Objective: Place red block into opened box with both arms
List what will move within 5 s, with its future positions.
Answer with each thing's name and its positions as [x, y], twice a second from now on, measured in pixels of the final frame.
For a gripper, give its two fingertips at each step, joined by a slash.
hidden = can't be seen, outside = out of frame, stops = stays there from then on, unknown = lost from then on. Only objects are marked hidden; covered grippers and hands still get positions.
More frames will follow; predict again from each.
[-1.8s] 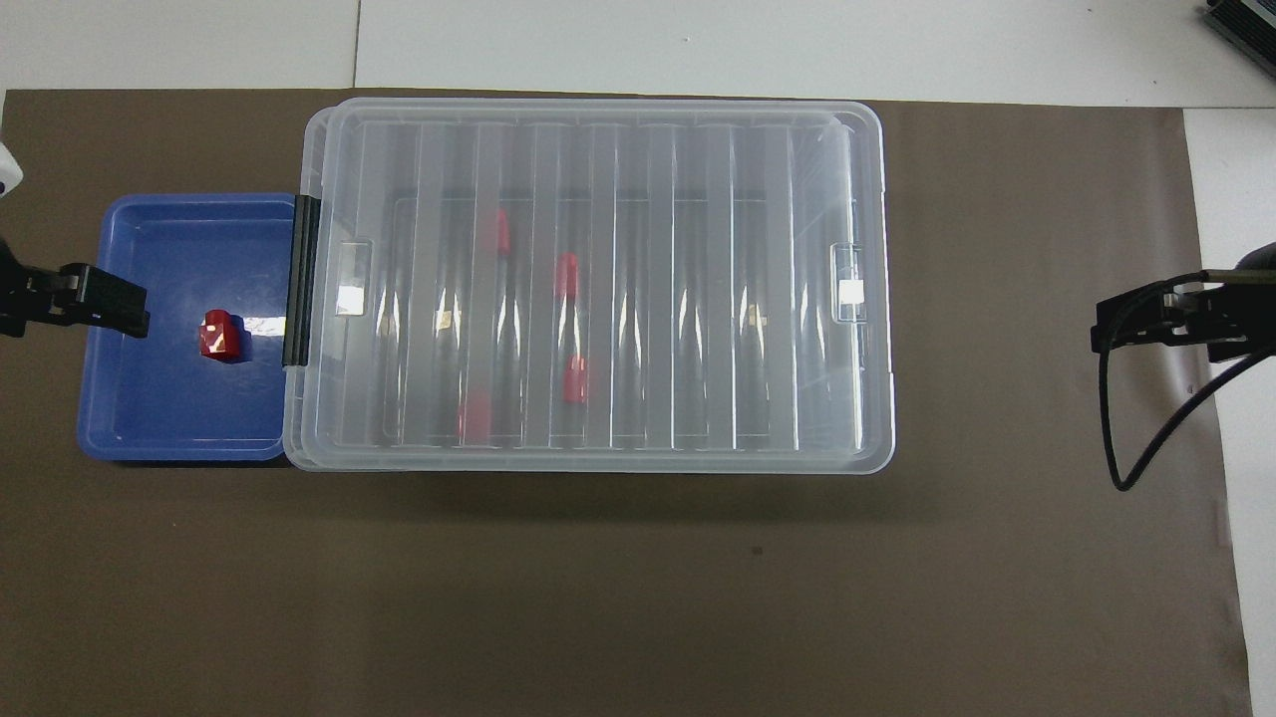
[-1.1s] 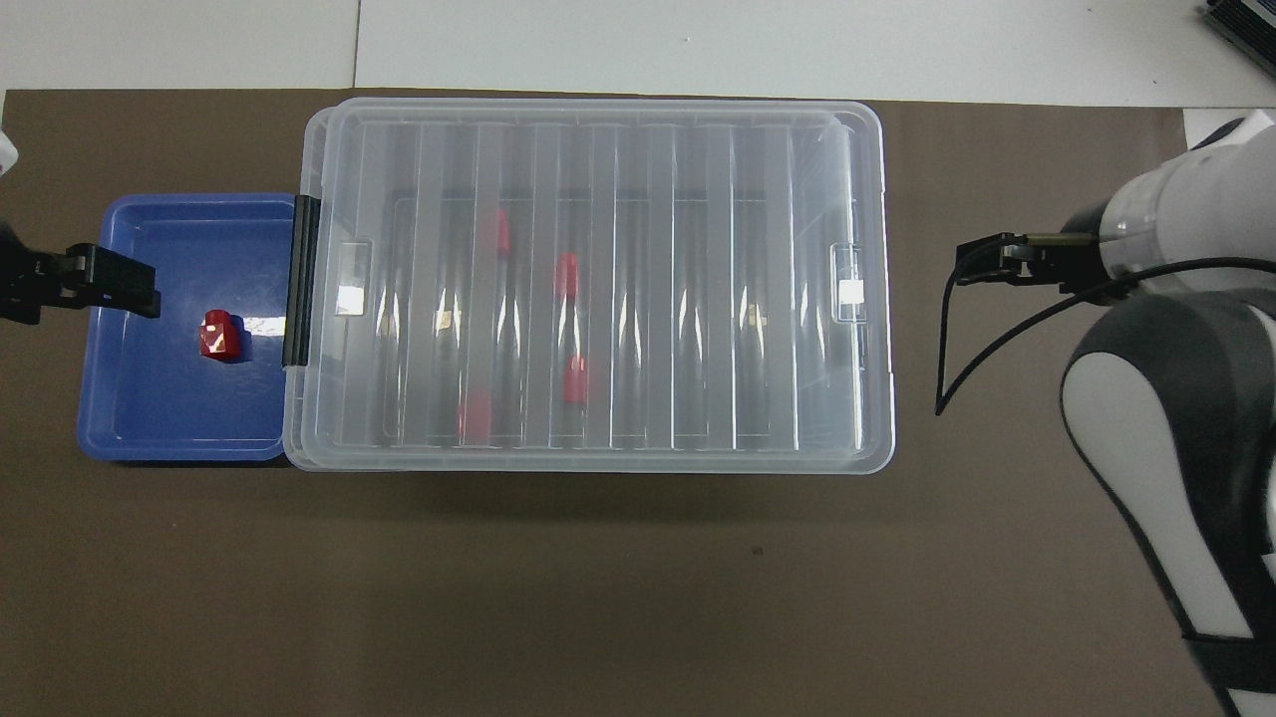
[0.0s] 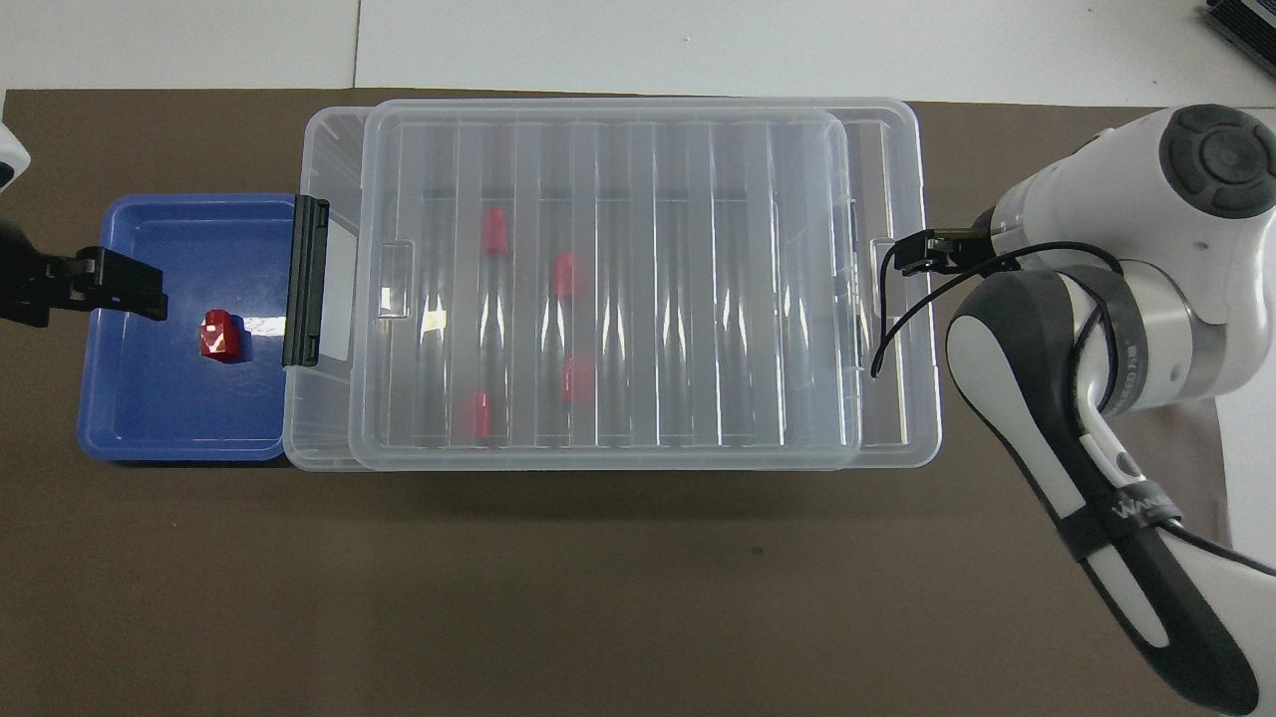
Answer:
clear ribbed plastic lid: [644, 283] [706, 283] [753, 284] [783, 285] [801, 285] stops
small red block: [219, 335] [219, 335] [219, 335] [219, 335] [219, 335] [219, 335] [219, 335] [219, 335] [219, 335] [218, 332] [197, 314]
robot's left gripper: [154, 305]/[42, 312] [158, 309]/[48, 318] [166, 297]/[56, 305] [185, 278]/[85, 287] [208, 292]/[125, 305] [245, 313]/[171, 325] [237, 330]/[165, 338] [244, 334]/[178, 340] [242, 334]/[188, 340] [233, 338]/[207, 340] [219, 315]/[191, 317]
robot's right gripper: [993, 272]/[911, 266] [1052, 269]/[968, 263] [1106, 272]/[1021, 269] [1140, 275]/[1052, 270] [1172, 279]/[1082, 272] [1171, 278]/[1082, 271] [1187, 276]/[1094, 272] [1198, 278]/[1103, 276] [1239, 282]/[1135, 277] [1242, 336]/[1140, 312] [1176, 354]/[1073, 338]

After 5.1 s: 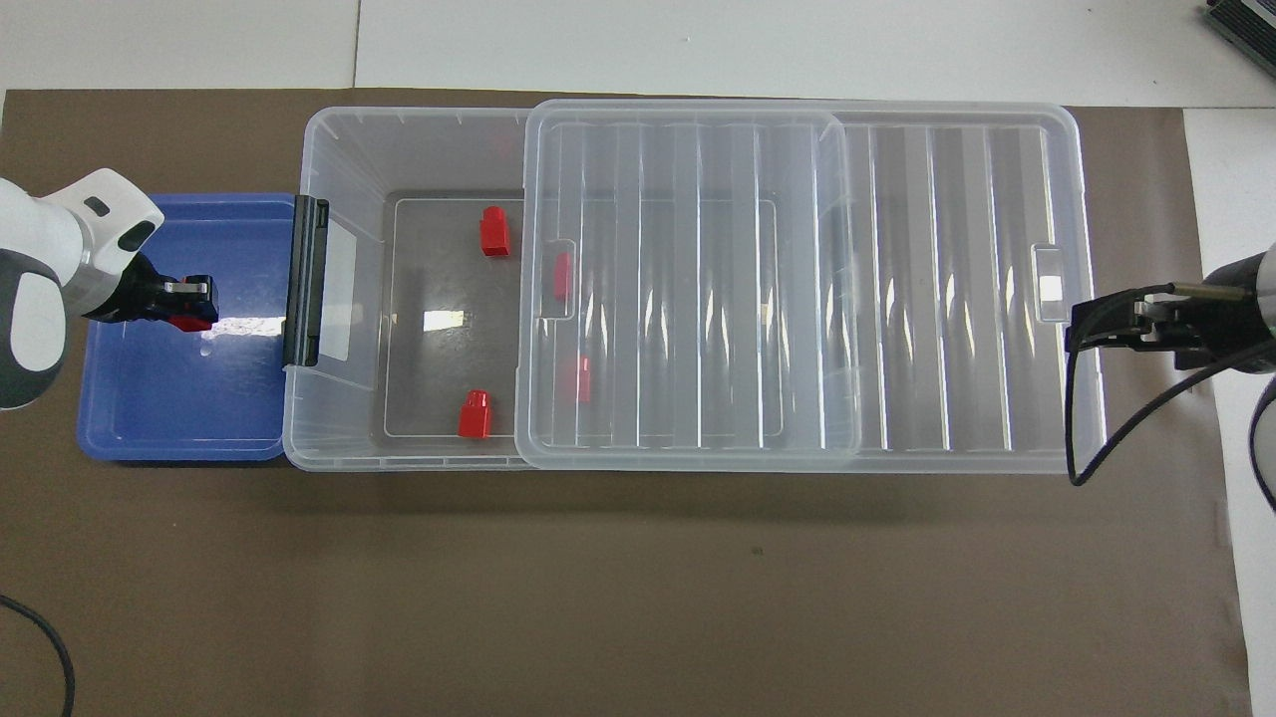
small red block: [189, 309] [189, 293] [314, 286] [391, 298] [437, 314] [457, 315] stops
robot's left gripper: [210, 311]/[181, 314] [211, 293]/[178, 299] [336, 280]/[306, 292] [412, 296]/[385, 305] [449, 314]/[424, 320] [469, 316]/[445, 322] [470, 313]/[439, 321] [481, 311]/[415, 330] [446, 310]/[372, 337] [374, 300]/[283, 329] [196, 300]/[81, 324]
robot's right gripper: [1176, 356]/[1073, 340] [1211, 366]/[1104, 354] [1213, 363]/[1105, 351] [1213, 357]/[1106, 345] [1219, 350]/[1111, 337] [1221, 350]/[1114, 336] [1215, 353]/[1108, 340] [1181, 341]/[1133, 337] [1182, 331]/[1181, 331] [1194, 282]/[1193, 282] [1113, 254]/[1112, 254]

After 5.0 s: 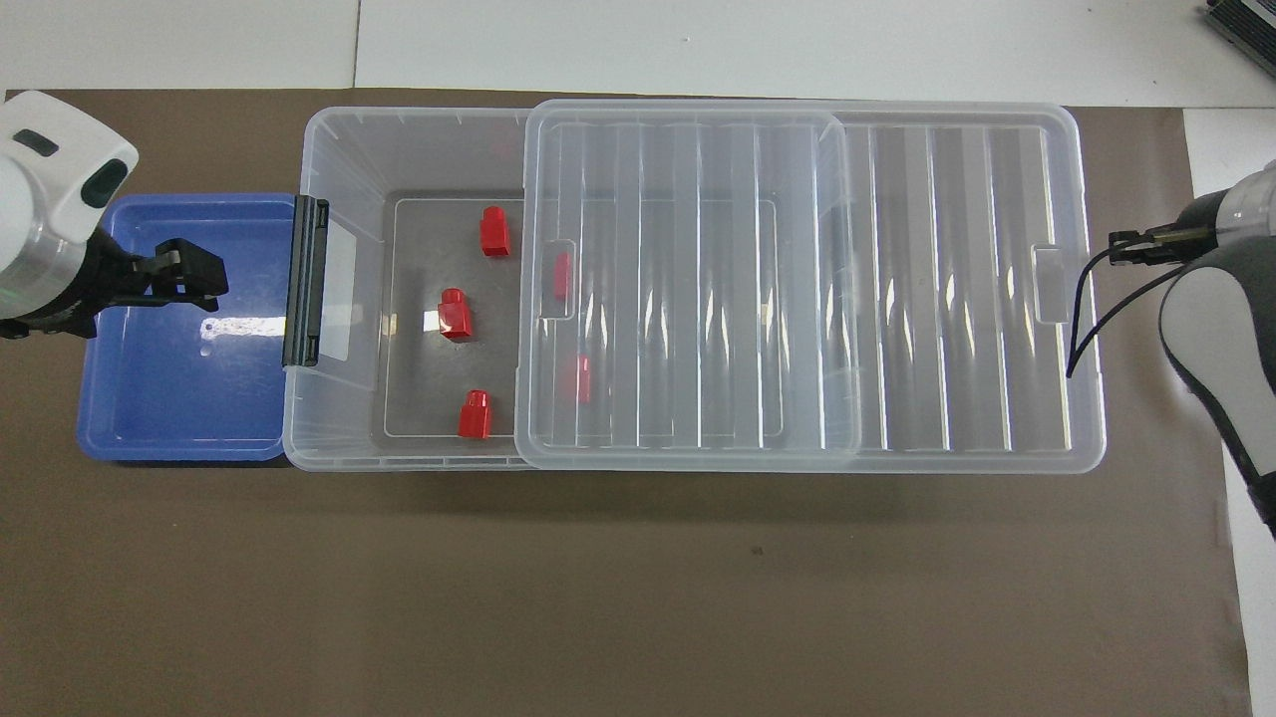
clear ribbed plastic lid: [805, 285] [774, 285] [705, 285] [641, 285] [618, 285] [610, 285] [603, 285] stops
robot's left gripper: [200, 299]/[85, 324] [100, 321]/outside [116, 317]/[2, 319] [121, 317]/[8, 318] [121, 317]/[8, 318] [146, 314]/[41, 320] stops
robot's right gripper: [1114, 254]/[1114, 254] [1066, 245]/[1066, 245] [984, 242]/[983, 242] [922, 250]/[921, 250] [900, 258]/[900, 258] [892, 262]/[892, 262] [889, 264]/[881, 263] [1025, 258]/[948, 260] [1204, 331]/[1095, 324] [1203, 352]/[1094, 345] [1222, 364]/[1113, 357]

